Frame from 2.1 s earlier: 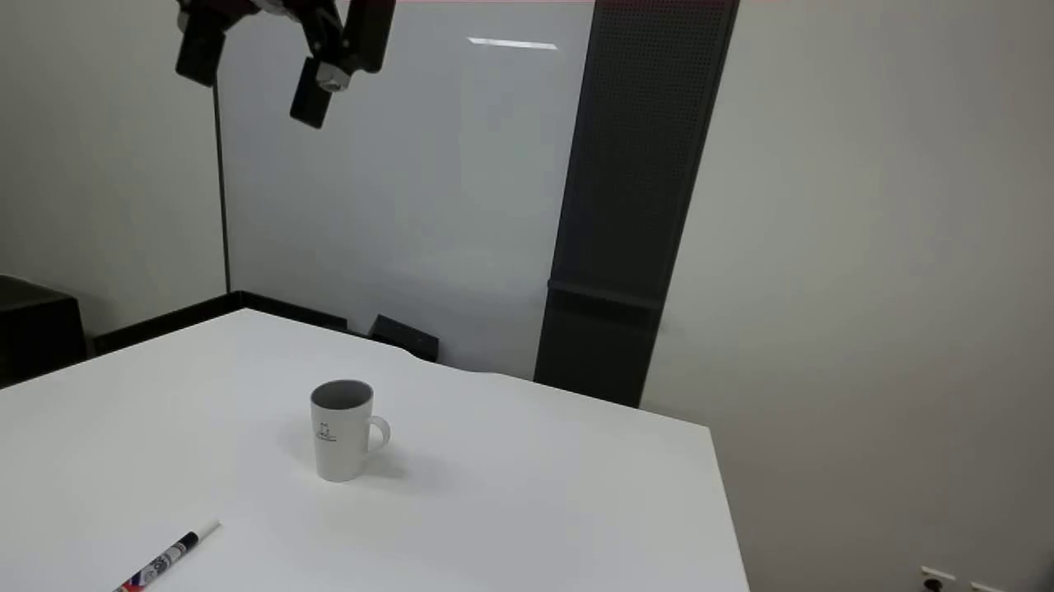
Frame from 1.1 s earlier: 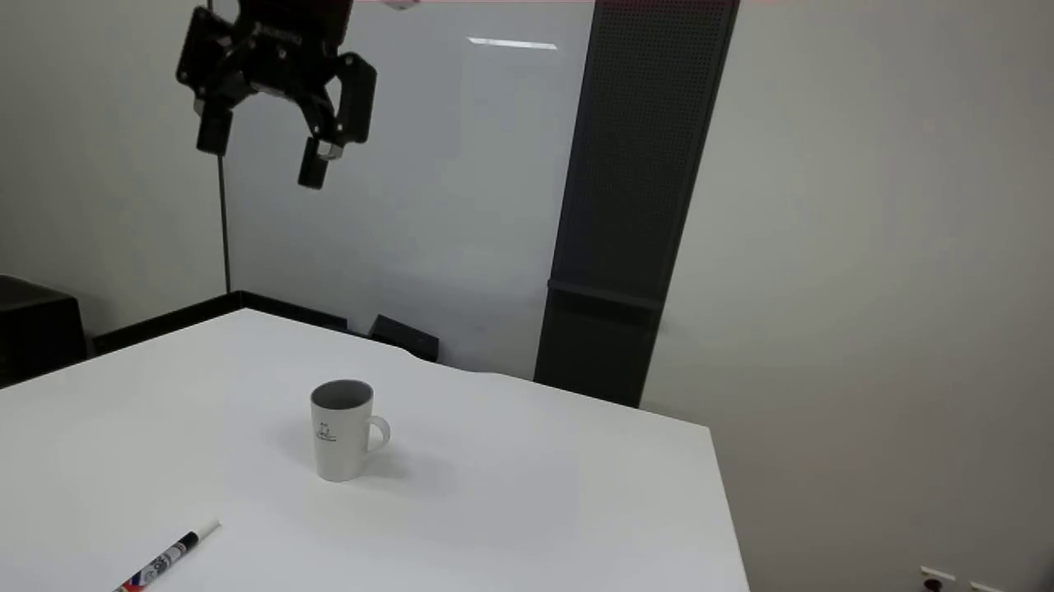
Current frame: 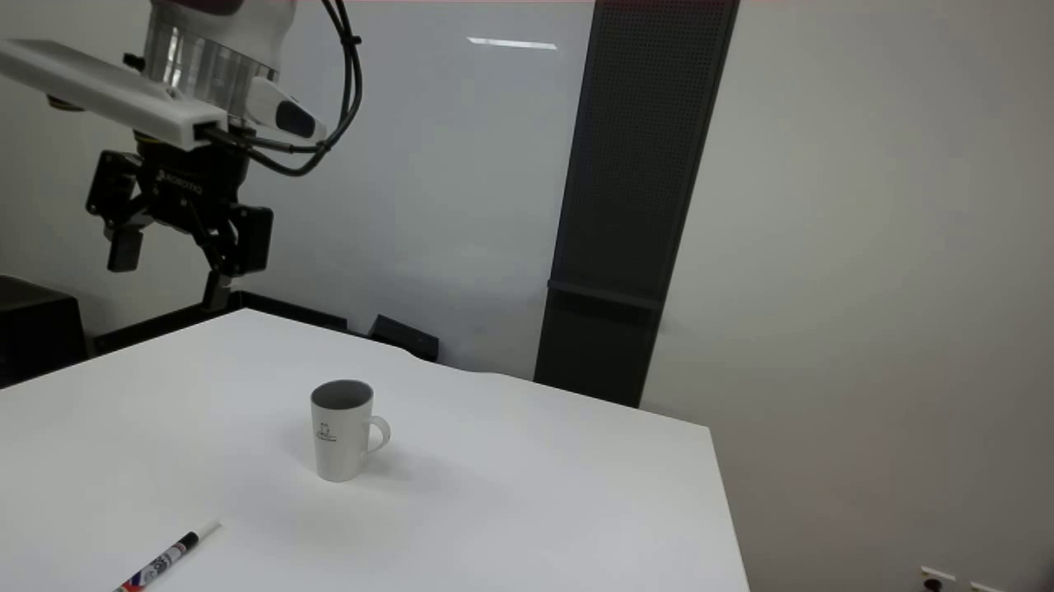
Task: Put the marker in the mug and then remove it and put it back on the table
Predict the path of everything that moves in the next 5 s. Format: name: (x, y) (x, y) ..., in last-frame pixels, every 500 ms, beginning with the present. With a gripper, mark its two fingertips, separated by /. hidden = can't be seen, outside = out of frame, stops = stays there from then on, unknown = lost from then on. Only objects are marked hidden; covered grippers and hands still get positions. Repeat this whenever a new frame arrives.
gripper: (213, 306)/(129, 271) (207, 318)/(121, 284) (165, 397)/(78, 366) (142, 458)/(56, 428) (139, 493)/(53, 463) (148, 500)/(61, 474) outside/(25, 583) outside outside outside outside

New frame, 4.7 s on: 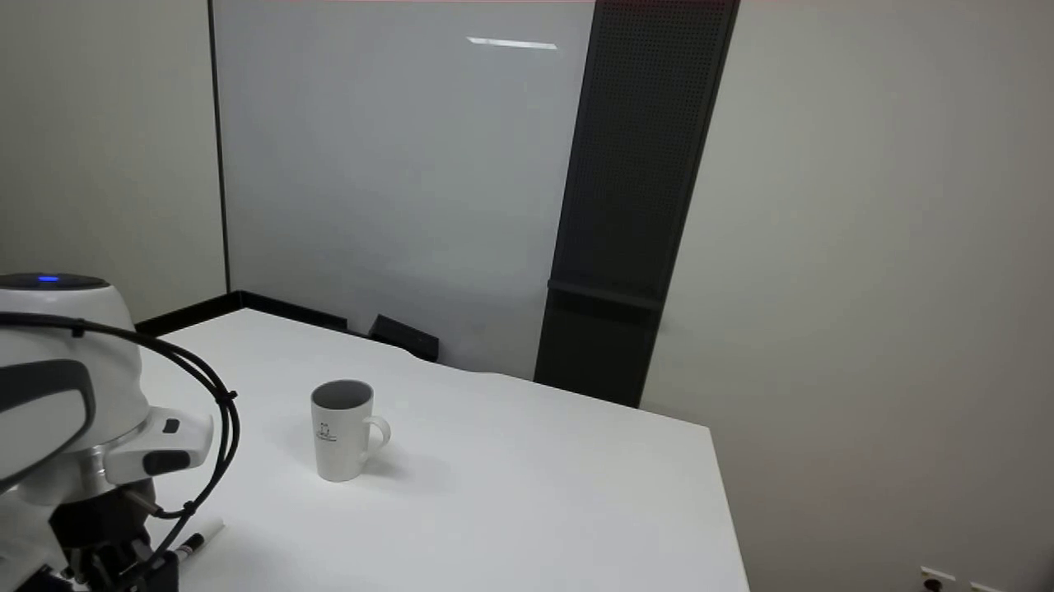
marker: (161, 567) (173, 556) (184, 553) (188, 555) (184, 553) (179, 522) (192, 456) (217, 375) (252, 335) (295, 340) (323, 347)
gripper: outside outside (161, 584)/(132, 572) (163, 587)/(123, 569) (151, 587)/(133, 579) (151, 559)/(133, 552) (169, 480)/(152, 471) (194, 386)/(183, 374) (227, 334)/(222, 320) (272, 334)/(272, 321) (302, 340)/(305, 328)

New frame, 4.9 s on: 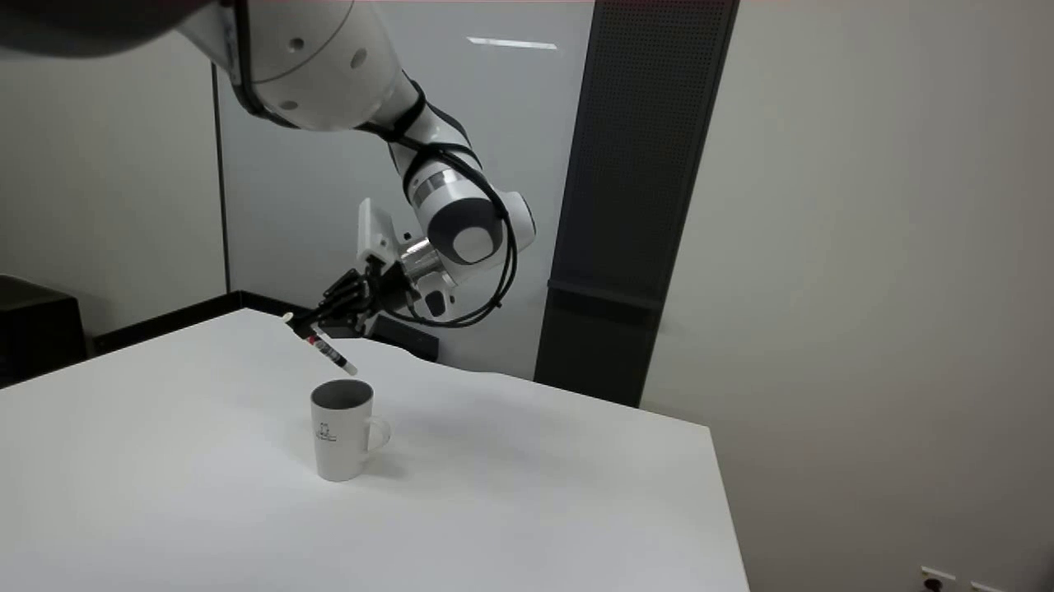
marker: (319, 344) (337, 365) (341, 351) (342, 320) (343, 301) (336, 313) (321, 337) (309, 363) (311, 384) (318, 402) (326, 421)
gripper: (299, 338)/(301, 326) (316, 356)/(320, 344) (320, 346)/(325, 335) (323, 313)/(327, 303) (323, 289)/(326, 279) (316, 299)/(321, 289) (299, 324)/(305, 314) (285, 345)/(292, 335) (282, 364)/(290, 354) (278, 373)/(289, 357) (245, 367)/(256, 334)

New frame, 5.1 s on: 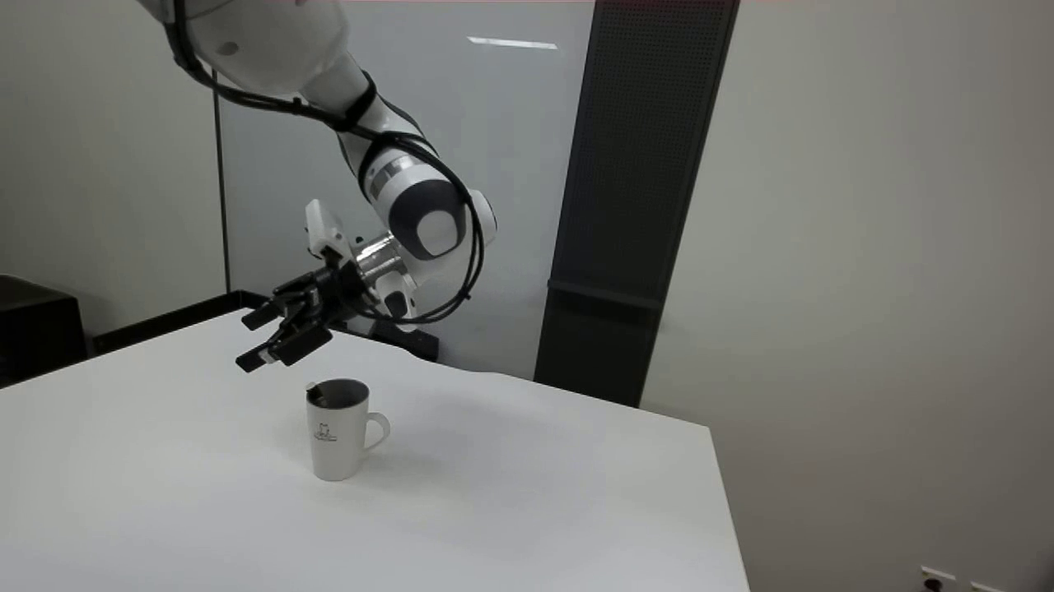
gripper: (242, 367)/(246, 329) (233, 387)/(206, 354) (264, 407)/(217, 384) (322, 378)/(273, 362) (339, 369)/(291, 353) (344, 371)/(295, 358) (343, 376)/(293, 363) (339, 380)/(289, 367) (333, 386)/(283, 373) (330, 389)/(283, 377) (322, 390)/(298, 384)

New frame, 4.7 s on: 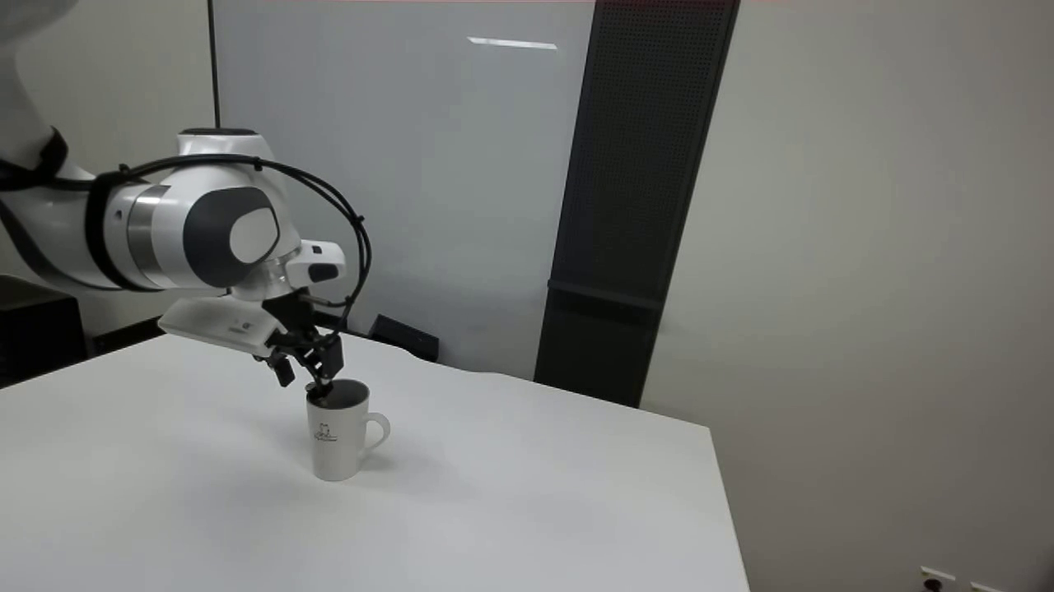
marker: (328, 426) (323, 427) (327, 403) (331, 368) (338, 337) (362, 317) (422, 350) (444, 447) (412, 545) (393, 586) (383, 579)
gripper: (327, 390)/(288, 380) (321, 389)/(304, 384) (330, 374)/(314, 370) (336, 325)/(321, 322) (344, 296)/(329, 294) (368, 278)/(353, 276) (424, 306)/(409, 306) (471, 392)/(455, 391) (442, 499)/(425, 495) (434, 542)/(416, 536) (449, 463)/(410, 452)

